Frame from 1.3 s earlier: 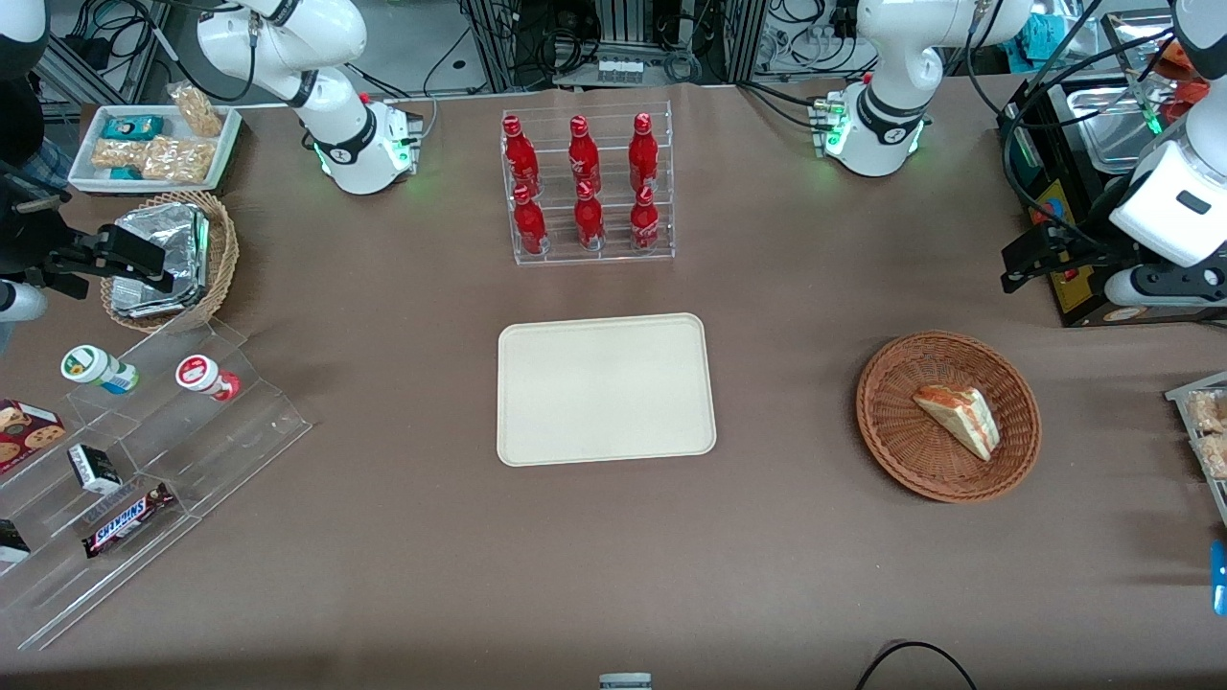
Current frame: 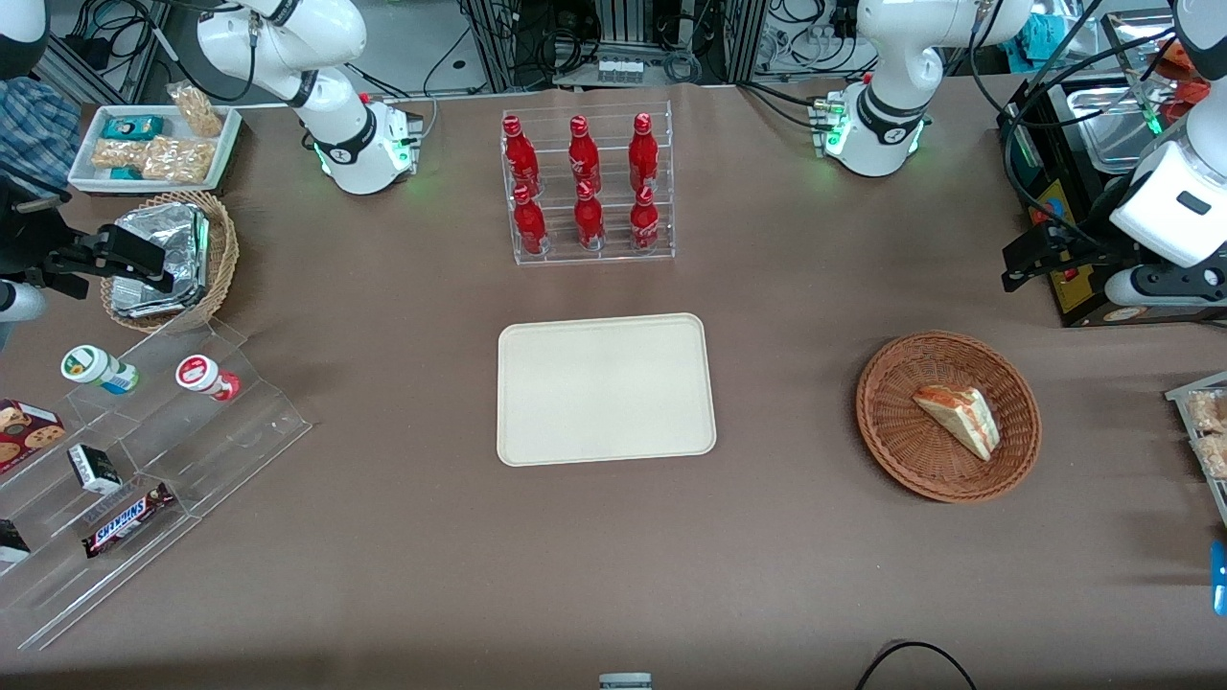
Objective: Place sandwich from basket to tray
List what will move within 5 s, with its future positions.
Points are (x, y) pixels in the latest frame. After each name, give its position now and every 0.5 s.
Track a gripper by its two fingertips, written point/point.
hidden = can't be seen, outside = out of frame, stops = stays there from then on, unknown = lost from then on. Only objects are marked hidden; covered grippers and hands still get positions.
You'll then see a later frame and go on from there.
triangular sandwich: (960, 418) (960, 418) (960, 418) (960, 418) (960, 418) (960, 412) (881, 413) (747, 419) (657, 416) (612, 403) (600, 393)
gripper: (1008, 285)/(1087, 285) (989, 295)/(1062, 293) (974, 367)/(1034, 359) (966, 411)/(1007, 381) (946, 422)/(974, 389) (964, 399)/(973, 390) (891, 389)/(903, 386) (733, 397)/(744, 394) (638, 393)/(648, 390) (599, 379)/(610, 377) (589, 369)/(608, 367)

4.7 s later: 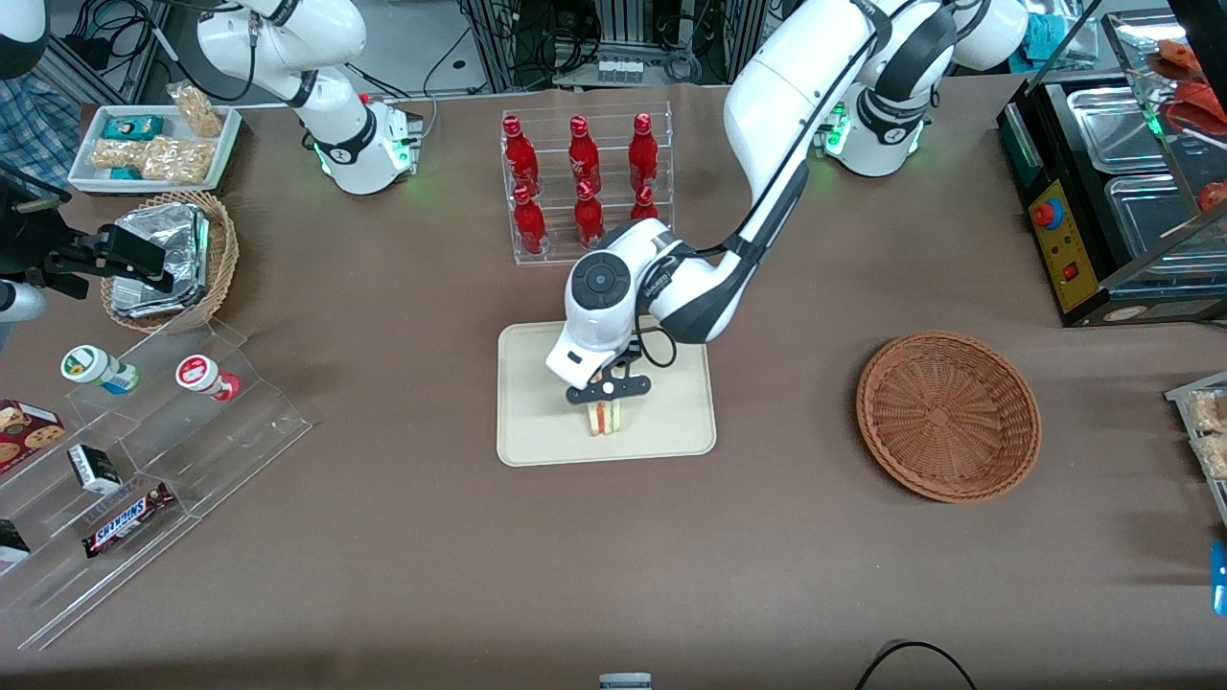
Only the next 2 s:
gripper: (595, 372)/(604, 371) (580, 371)/(614, 367) (628, 378)/(684, 364) (759, 385)/(819, 373) (890, 340)/(957, 338)

